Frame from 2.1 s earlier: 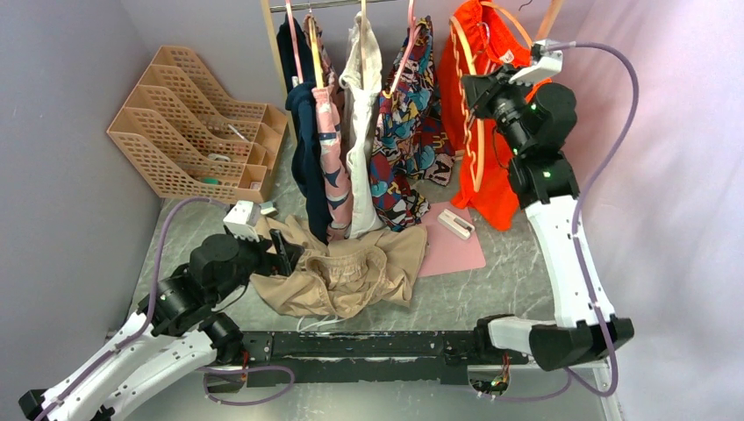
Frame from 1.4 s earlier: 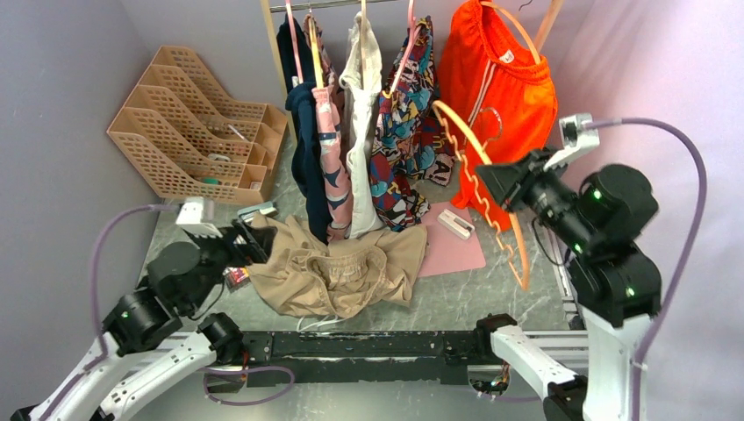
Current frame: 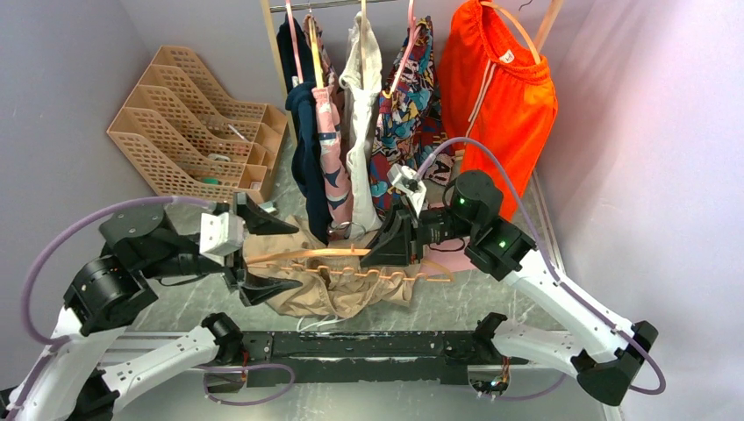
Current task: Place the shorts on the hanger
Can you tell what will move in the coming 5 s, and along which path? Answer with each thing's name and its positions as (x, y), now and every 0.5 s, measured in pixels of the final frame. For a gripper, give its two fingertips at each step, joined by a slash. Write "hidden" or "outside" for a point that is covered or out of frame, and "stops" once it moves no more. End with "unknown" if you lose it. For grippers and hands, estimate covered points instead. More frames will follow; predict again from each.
orange plastic hanger: (350, 263) (353, 266) (356, 269) (358, 270) (359, 271) (360, 271) (360, 272) (378, 273) (391, 281) (382, 281) (368, 272)
robot's left gripper: (300, 230)/(303, 280) (313, 237)/(314, 276) (320, 252)/(319, 273) (319, 266)/(319, 270) (326, 267)/(326, 271) (329, 268)/(329, 271) (331, 267)/(331, 270) (309, 233)/(316, 277) (277, 234)/(296, 269) (326, 230)/(325, 277) (337, 241)/(334, 276)
robot's right gripper: (360, 261)/(359, 258) (365, 267)/(364, 263) (369, 270)/(368, 266) (367, 270)/(365, 255) (370, 260)/(371, 238) (364, 259)/(365, 239) (363, 256)/(363, 252) (372, 247)/(373, 244) (393, 260)/(394, 257) (373, 262)/(373, 259) (365, 255)/(365, 252)

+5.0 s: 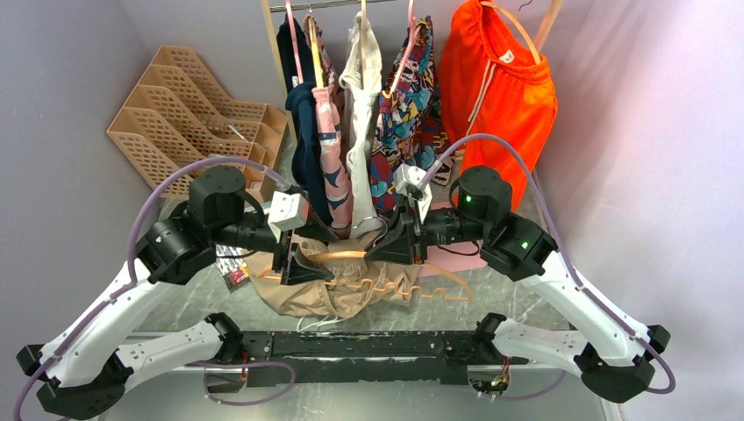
orange plastic hanger: (366, 271) (364, 269) (365, 267) (374, 265) (397, 269) (415, 280) (417, 280) (419, 279) (419, 278) (417, 279) (413, 283)
robot's left gripper: (337, 242)/(334, 275) (338, 258)/(338, 261) (340, 258)/(340, 260) (340, 240)/(339, 268) (280, 224)/(304, 248) (272, 260)/(302, 254) (286, 272)/(315, 266) (296, 273)/(315, 270) (308, 270)/(309, 269) (295, 249)/(295, 248) (292, 250)/(293, 250)
robot's right gripper: (364, 254)/(364, 251) (364, 253)/(363, 248) (363, 260)/(362, 247) (359, 253)/(359, 251) (390, 245)/(390, 243) (402, 253)/(403, 251) (404, 251)/(405, 249) (401, 253)/(403, 251) (399, 253)/(401, 252) (398, 256)/(399, 254) (390, 261)/(390, 259)

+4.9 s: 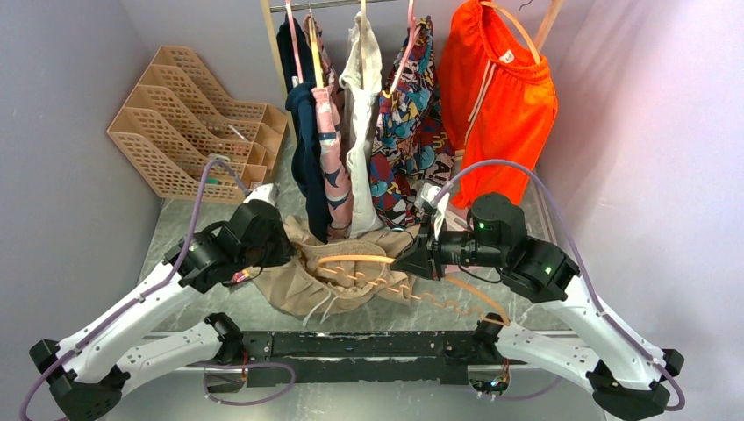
beige shorts: (336, 268) (334, 271) (333, 274) (328, 270) (324, 271) (322, 261) (320, 263) (317, 268) (307, 248) (314, 242) (319, 237)
orange plastic hanger: (417, 284) (392, 282) (367, 281) (349, 269) (330, 267) (328, 257) (321, 255) (312, 255) (321, 243) (344, 242) (364, 241)
robot's left gripper: (293, 251)/(293, 251) (292, 247)/(293, 247) (292, 242)/(293, 242) (286, 231)/(286, 231) (291, 224)/(291, 224) (282, 215)/(283, 215) (297, 216)/(303, 215) (270, 200)/(296, 203) (220, 185)/(244, 199) (182, 175)/(210, 191) (226, 171)/(247, 190)
robot's right gripper: (391, 263)/(392, 261) (376, 258)/(377, 256) (345, 265)/(346, 262) (329, 247)/(331, 245) (301, 252)/(302, 250) (313, 234)/(315, 232) (302, 231)/(304, 229) (303, 228)/(304, 226) (321, 221)/(323, 218) (404, 216)/(404, 213) (399, 227)/(400, 224)

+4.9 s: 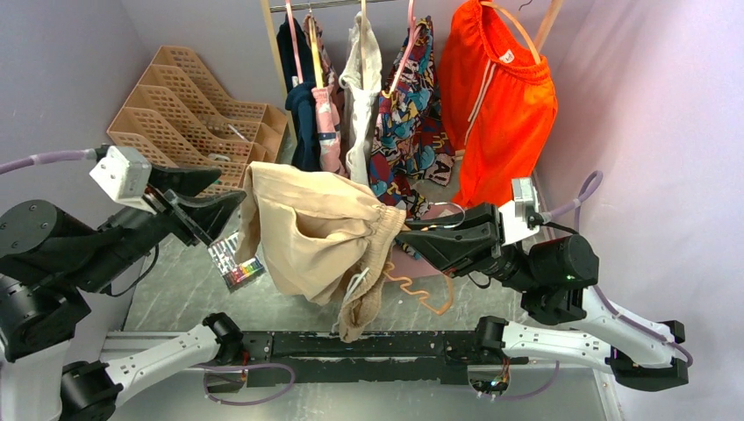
beige shorts: (320, 237) (317, 239) (314, 241) (305, 254) (315, 266) (321, 266) (321, 276) (317, 285) (310, 291) stops
orange plastic hanger: (364, 241) (364, 243) (365, 245) (361, 256) (356, 255) (357, 255) (354, 262) (346, 269) (340, 276) stops
robot's left gripper: (223, 170)/(246, 190) (240, 178)/(252, 189) (220, 172)/(220, 172) (240, 157)/(240, 157) (185, 155)/(221, 191) (209, 153)/(234, 212) (316, 193)/(322, 243) (319, 207)/(323, 252) (327, 244)/(327, 249) (327, 250)/(326, 253) (337, 236)/(335, 252)
robot's right gripper: (399, 227)/(399, 223) (398, 234)/(398, 230) (402, 234)/(403, 231) (385, 247)/(385, 243) (397, 245)/(396, 241) (378, 237)/(379, 234) (366, 245)/(367, 242) (354, 249)/(354, 245) (344, 252)/(345, 248) (342, 254)/(342, 251) (334, 251)/(335, 247)

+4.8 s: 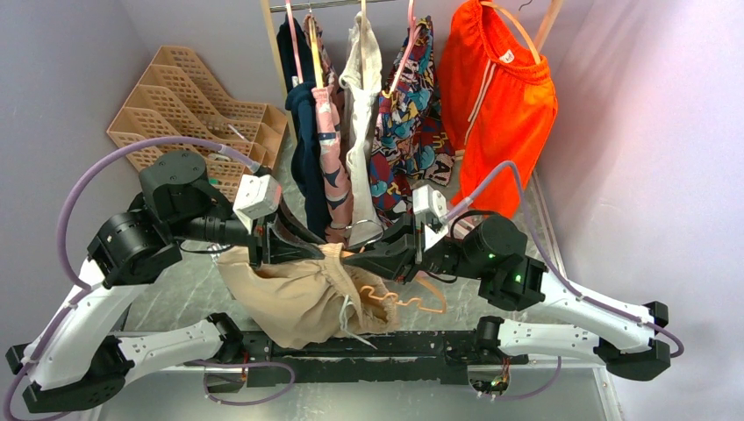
orange plastic hanger: (337, 277) (330, 275) (330, 274) (335, 275) (338, 276) (339, 277) (339, 278) (336, 267) (336, 261) (334, 267) (340, 272)
robot's left gripper: (328, 249)/(328, 253) (346, 233)/(345, 247) (317, 212)/(314, 263) (312, 226)/(316, 270) (318, 243)/(320, 267) (319, 266)/(318, 269) (317, 261)/(317, 265) (314, 257)/(314, 261) (312, 255)/(313, 258) (310, 260)/(310, 264) (314, 260)/(314, 266)
robot's right gripper: (342, 255)/(342, 251) (330, 251)/(331, 248) (332, 254)/(333, 251) (339, 256)/(339, 253) (338, 259)/(339, 255) (336, 263)/(336, 259) (338, 264)/(339, 252) (344, 259)/(347, 240) (343, 238)/(347, 223) (339, 233)/(342, 225) (337, 235)/(337, 235)

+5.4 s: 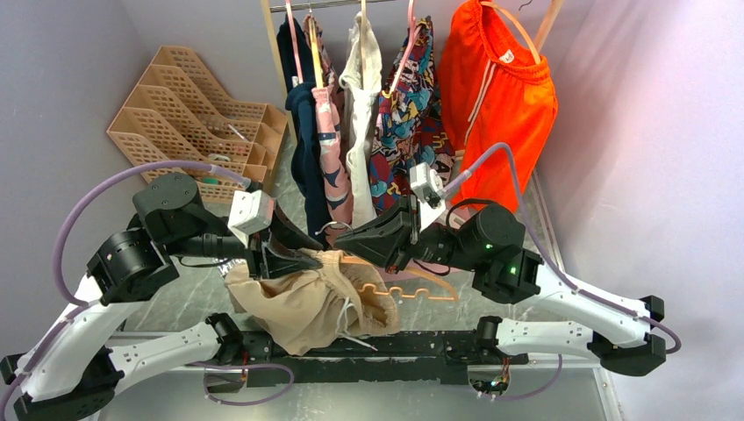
beige shorts: (309, 300) (310, 297) (313, 293) (313, 293) (311, 297) (311, 301) (310, 302) (309, 303) (296, 292) (279, 272) (274, 264)
orange plastic hanger: (344, 276) (344, 275) (343, 272) (342, 274) (340, 278) (339, 280) (337, 278) (335, 277) (315, 253) (289, 224) (286, 214)
robot's left gripper: (323, 249)/(322, 263) (326, 253)/(326, 255) (334, 240)/(334, 241) (349, 238)/(348, 250) (340, 225)/(335, 270) (325, 231)/(325, 277) (331, 241)/(330, 283) (334, 266)/(334, 269) (305, 247)/(306, 251) (249, 228)/(251, 233) (241, 212)/(244, 216)
robot's right gripper: (335, 240)/(335, 239) (341, 239)/(341, 239) (346, 231)/(347, 231) (347, 230)/(347, 230) (344, 234)/(344, 233) (337, 240)/(337, 240) (327, 242)/(327, 242) (325, 240)/(325, 240) (352, 233)/(362, 198) (371, 241)/(392, 221) (344, 250)/(365, 233)

